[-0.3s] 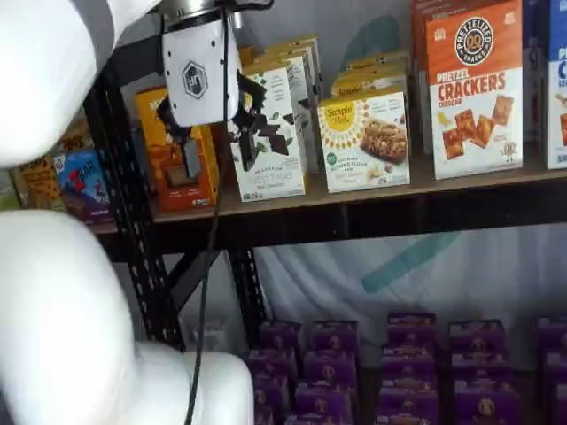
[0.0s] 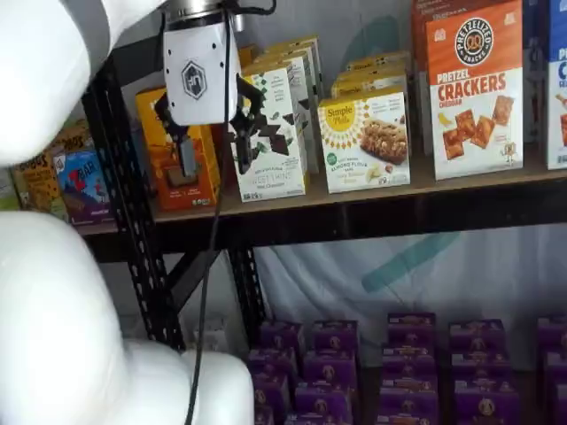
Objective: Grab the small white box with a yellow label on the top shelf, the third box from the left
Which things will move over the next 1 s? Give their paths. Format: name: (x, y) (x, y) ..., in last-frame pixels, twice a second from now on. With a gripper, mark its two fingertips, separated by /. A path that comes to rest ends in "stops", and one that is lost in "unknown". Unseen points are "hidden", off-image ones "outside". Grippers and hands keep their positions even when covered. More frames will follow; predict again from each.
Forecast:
gripper: (191, 171)/(242, 170) (214, 166)/(264, 160) (248, 149)/(297, 140)

